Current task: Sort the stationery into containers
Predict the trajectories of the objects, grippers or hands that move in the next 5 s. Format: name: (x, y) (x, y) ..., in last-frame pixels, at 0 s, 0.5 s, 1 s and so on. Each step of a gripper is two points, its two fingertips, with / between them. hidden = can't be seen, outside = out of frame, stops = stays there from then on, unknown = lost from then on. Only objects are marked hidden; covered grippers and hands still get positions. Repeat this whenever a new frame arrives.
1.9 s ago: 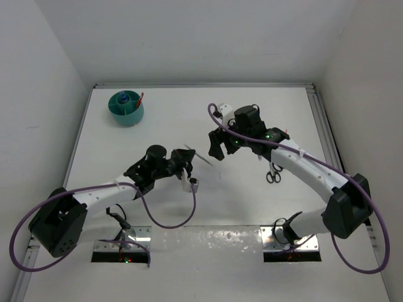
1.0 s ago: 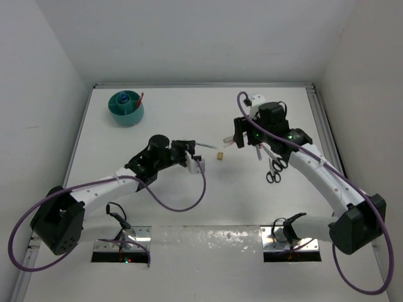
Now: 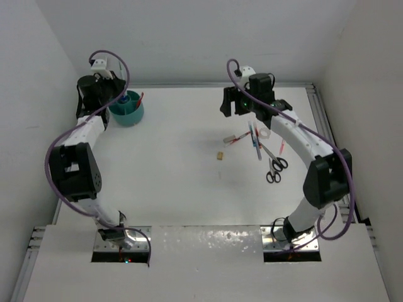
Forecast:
pale green pen: (123, 78) (131, 88) (132, 93) (134, 98) (136, 99) (136, 99) hidden (136, 99) stops
clear pen cap: (220, 175) (220, 175) (220, 175) (220, 175) (220, 175) (220, 175) (220, 175) (220, 175) (220, 175) (227, 169) (255, 155)
robot's left gripper: (124, 81)/(124, 81) (130, 86)/(130, 87) (132, 93)/(132, 93) (134, 102)/(135, 102) (134, 102)/(137, 103) (143, 81)/(149, 85) (149, 101)/(158, 103) (148, 108)/(159, 110) (144, 106)/(155, 108) (145, 104)/(156, 106) (161, 112)/(171, 117)
robot's right gripper: (222, 108)/(238, 104) (217, 95)/(233, 92) (218, 98)/(234, 95) (220, 100)/(236, 98) (222, 103)/(238, 100) (239, 129)/(251, 128) (219, 170)/(230, 166) (217, 176)/(225, 173) (218, 175)/(221, 175) (223, 177)/(223, 177) (257, 153)/(257, 153)

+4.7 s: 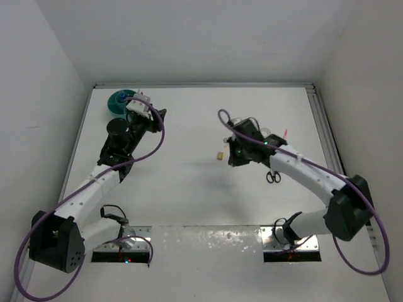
pink highlighter pen: (283, 142) hidden (283, 142) (283, 142) (283, 142) (283, 142) (283, 141) (280, 140) (260, 135) (240, 130) (218, 126)
clear pen cap: (232, 165) (269, 155) (297, 155) (308, 152) (310, 156) (308, 161) (308, 162) (306, 163) (294, 161) (283, 160) (270, 159)
robot's left gripper: (153, 105)/(164, 109) (176, 113)/(184, 119) (252, 114)/(259, 120) (278, 129)/(287, 135) (274, 134)/(287, 140) (274, 142)/(283, 148) (274, 145)/(279, 148) (273, 148)/(273, 148) (275, 149)/(275, 150) (270, 148)/(271, 149) (199, 130)/(200, 131)
robot's right gripper: (231, 162)/(231, 162) (270, 151)/(270, 151) (305, 155)/(305, 155) (316, 151)/(316, 151) (316, 152)/(316, 152) (313, 157)/(313, 157) (313, 158)/(313, 158) (313, 159)/(313, 159) (313, 160)/(313, 160) (311, 158)/(311, 158) (268, 156)/(268, 156)

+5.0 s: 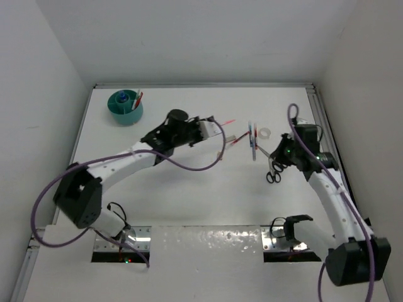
pink highlighter pen: (221, 125) (171, 153) (171, 166) (173, 167) (180, 162) (171, 143) (174, 122) (179, 118) (181, 122) stops
clear pen cap: (271, 158) (238, 176) (230, 187) (233, 187) (233, 186) (229, 187) (214, 152) (211, 145) (208, 141) (206, 138) (205, 138)
robot's left gripper: (206, 129)/(206, 130) (157, 159)/(157, 160) (156, 161)/(155, 167) (167, 162)/(165, 171) (170, 166)/(170, 166) (169, 149)/(169, 150) (175, 121)/(175, 121) (179, 119)/(179, 119) (181, 123)/(181, 123) stops
robot's right gripper: (272, 155)/(272, 155) (234, 175)/(234, 175) (232, 187)/(232, 187) (233, 185)/(233, 185) (234, 184)/(234, 184) (229, 187)/(229, 187) (210, 150)/(210, 150) (208, 140)/(208, 140) (205, 137)/(205, 137) (202, 133)/(202, 133) (201, 136)/(201, 136)

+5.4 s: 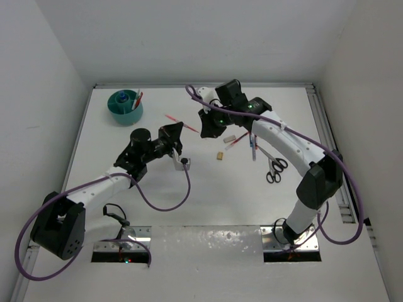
pink highlighter pen: (182, 123) (182, 123) (182, 124) (183, 126) (184, 129) (187, 132) (189, 136) (188, 139) (190, 143) (190, 144) (191, 134)
clear pen cap: (205, 138) (206, 139) (205, 140) (204, 142) (203, 144) (202, 147) (200, 152) (196, 153) (198, 156) (199, 154) (204, 136)
robot's left gripper: (182, 124)/(182, 125) (183, 125)/(183, 125) (183, 125)/(183, 125) (182, 128)/(182, 128) (184, 130)/(184, 130) (189, 136)/(189, 136) (193, 144)/(193, 145) (191, 143)/(191, 143) (192, 147)/(192, 148) (190, 145)/(190, 145) (190, 140)/(190, 140)
robot's right gripper: (202, 135)/(202, 135) (202, 135)/(202, 135) (202, 137)/(202, 137) (201, 137)/(201, 137) (199, 140)/(199, 140) (199, 144)/(199, 144) (200, 154)/(200, 154) (197, 151)/(197, 151) (196, 147)/(199, 145) (207, 136)/(215, 130) (216, 132)/(228, 127)

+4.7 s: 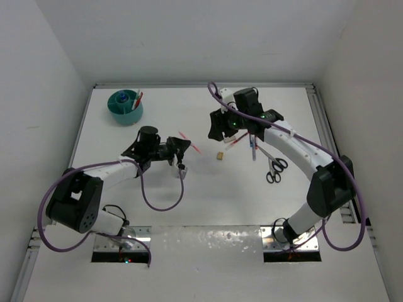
pink highlighter pen: (190, 142) (192, 129) (203, 120) (204, 118) (205, 116) (204, 117) (205, 118) (208, 122) (213, 152) (216, 134) (209, 124)
clear pen cap: (200, 152) (206, 127) (207, 105) (206, 103) (205, 102) (204, 101) hidden hidden hidden hidden hidden
robot's left gripper: (190, 143)/(190, 144) (193, 131)/(193, 131) (202, 122)/(202, 122) (203, 114)/(203, 114) (204, 114)/(204, 114) (203, 114)/(203, 114) (204, 116)/(204, 116) (203, 114)/(203, 114) (197, 98)/(197, 98) (191, 108)/(197, 114) (201, 119)/(206, 129)
robot's right gripper: (209, 135)/(218, 130) (227, 118)/(241, 112) (219, 98)/(228, 93) (202, 98)/(211, 92) (200, 96)/(204, 93) (201, 97)/(201, 97) (202, 101)/(202, 101) (204, 109)/(204, 109) (208, 137)/(208, 137) (212, 116)/(212, 116) (206, 107)/(206, 107)

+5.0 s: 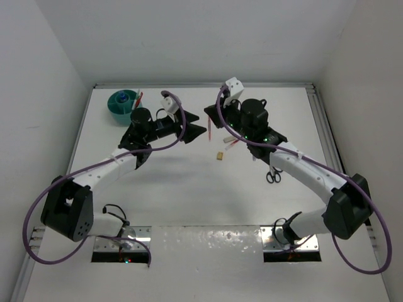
pink highlighter pen: (209, 124) (202, 122) (193, 114) (135, 89) (131, 95) (137, 100) stops
clear pen cap: hidden hidden (192, 99) (135, 77) (127, 82) hidden (142, 93) stops
robot's left gripper: (200, 118)/(205, 128) (204, 120)/(207, 124) (200, 114)/(201, 115) (127, 84)/(128, 84) (130, 93)/(131, 93) (127, 92)/(137, 95) (120, 70)/(133, 73) (126, 100)/(138, 100) (122, 101)/(135, 101) (120, 100)/(134, 101) (118, 97)/(132, 98)
robot's right gripper: (206, 108)/(206, 108) (200, 106)/(200, 106) (191, 110)/(207, 100) (207, 79)/(226, 72) (203, 97)/(220, 92) (211, 102)/(225, 99) (239, 121)/(245, 122) (240, 131)/(248, 134) (238, 137)/(243, 124) (239, 142)/(239, 136) (237, 143)/(237, 143)

